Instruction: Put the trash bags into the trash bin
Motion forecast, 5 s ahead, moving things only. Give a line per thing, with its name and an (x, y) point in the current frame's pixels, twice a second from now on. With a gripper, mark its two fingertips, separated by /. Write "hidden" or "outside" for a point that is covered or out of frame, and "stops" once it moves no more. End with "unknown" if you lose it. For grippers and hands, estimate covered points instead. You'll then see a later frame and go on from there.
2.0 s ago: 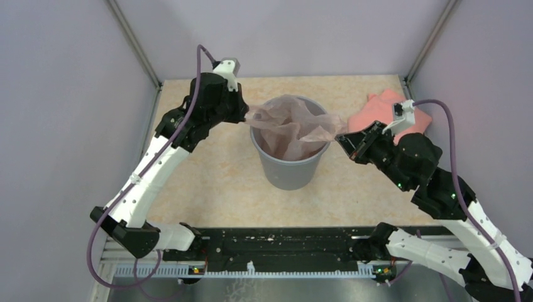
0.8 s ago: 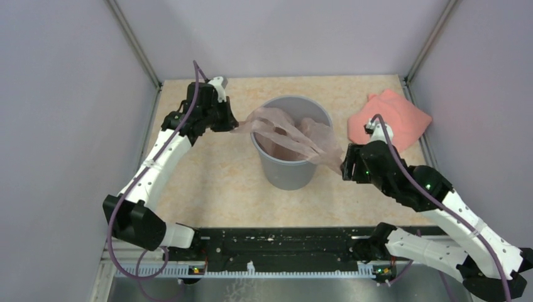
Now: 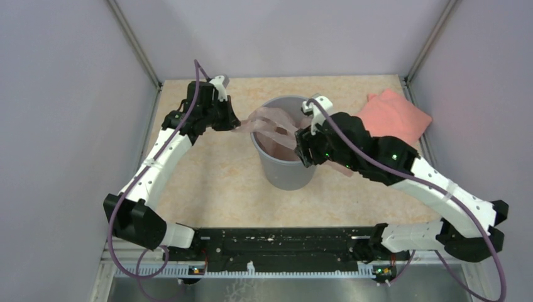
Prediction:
robot's right gripper: (296, 149)/(310, 140) (286, 146)/(298, 135) (289, 142)/(290, 141) (278, 156)/(278, 156) (278, 177)/(280, 174) (269, 166)/(283, 150) (273, 141)/(283, 130) (285, 132)/(294, 124) (289, 129)/(305, 117) (294, 129)/(298, 126) (300, 102)/(300, 102)

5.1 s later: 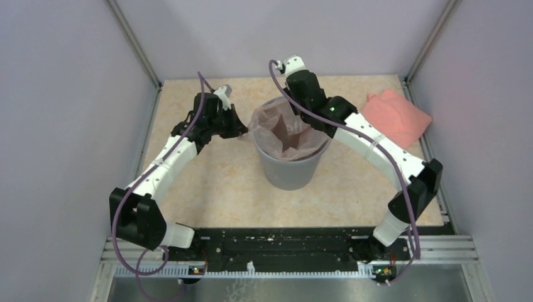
robot's left gripper: (247, 130)/(247, 130) (247, 130)/(247, 130) (247, 138)/(247, 138) (247, 137)/(247, 137) (248, 137)/(248, 137) (248, 137)/(248, 137) (250, 137)/(250, 137) (251, 143)/(251, 143) stops
robot's right gripper: (299, 97)/(300, 97) (300, 83)/(300, 83) (297, 89)/(313, 84) (309, 85)/(338, 78) (319, 100)/(330, 97) (334, 94)/(334, 94) (340, 109)/(340, 109) (342, 125)/(345, 125) (347, 119)/(368, 123) (338, 136)/(357, 145) (338, 135)/(343, 139)

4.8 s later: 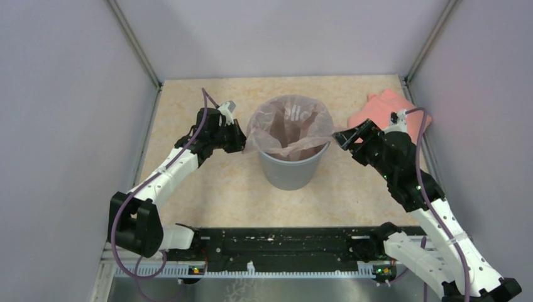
translucent pink trash bag: (291, 128) (291, 128) (291, 130) (291, 132) (291, 134) (291, 137) (291, 138) (291, 139) (291, 140) (293, 140) (298, 142)
robot's left gripper: (253, 145)/(253, 145) (253, 145)/(253, 145) (253, 146)/(253, 146) (251, 156)/(251, 156) (251, 158)/(251, 158) (246, 161)/(246, 161) (243, 165)/(243, 165) (243, 164)/(243, 164) (240, 166)/(245, 163) (235, 159)/(244, 155) (250, 149)/(259, 146)
robot's right gripper: (336, 133)/(348, 143) (345, 140)/(345, 140) (334, 162)/(334, 162) (333, 162)/(334, 162) (339, 165)/(339, 165) (342, 168)/(342, 168) (343, 175)/(343, 175) (343, 175)/(344, 175) (344, 175)/(348, 176) (343, 146)/(363, 152) (319, 104)/(344, 104)

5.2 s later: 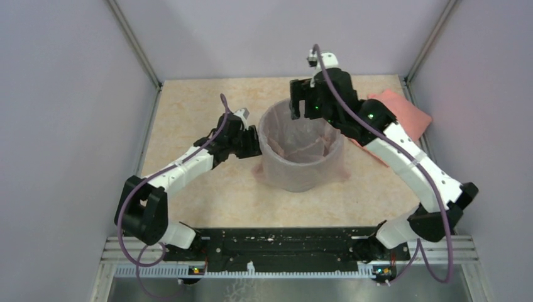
robot's left gripper: (257, 153)/(266, 151) (257, 160)/(266, 159) (255, 167)/(263, 165) stops
robot's right gripper: (291, 104)/(317, 99) (294, 137)/(320, 127) (297, 148)/(321, 140) (296, 152)/(319, 146) (294, 150)/(317, 144) (296, 160)/(319, 155) (294, 159)/(315, 155) (295, 159)/(317, 155) (298, 161)/(319, 156) stops

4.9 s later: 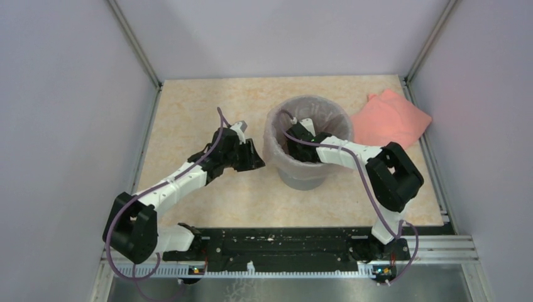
robot's left gripper: (257, 165)/(264, 164) (257, 162)/(264, 161) (257, 162)/(264, 161) (257, 162)/(265, 161) (258, 162)/(265, 161) (258, 162)/(266, 161) (258, 162)/(266, 161) (251, 162)/(260, 161) (245, 142)/(259, 142) (255, 124)/(274, 126) (264, 128)/(282, 131)
robot's right gripper: (301, 162)/(321, 157) (298, 163)/(318, 158) (297, 162)/(318, 156) (297, 160)/(318, 154) (298, 158)/(318, 152) (295, 148)/(317, 143) (295, 145)/(317, 141) (293, 141)/(316, 137) (293, 121)/(316, 118) (330, 115)/(358, 117) (318, 123)/(344, 126)

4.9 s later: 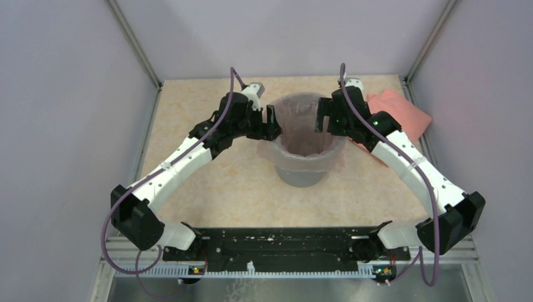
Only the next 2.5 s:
robot's left gripper: (263, 128)/(281, 131) (267, 128)/(281, 130) (264, 127)/(282, 130) (257, 116)/(279, 120) (246, 113)/(269, 118) (236, 121)/(259, 128)
robot's right gripper: (319, 124)/(345, 126) (327, 122)/(337, 123) (320, 121)/(344, 123) (322, 120)/(350, 123) (337, 112)/(366, 116) (345, 120)/(373, 122)

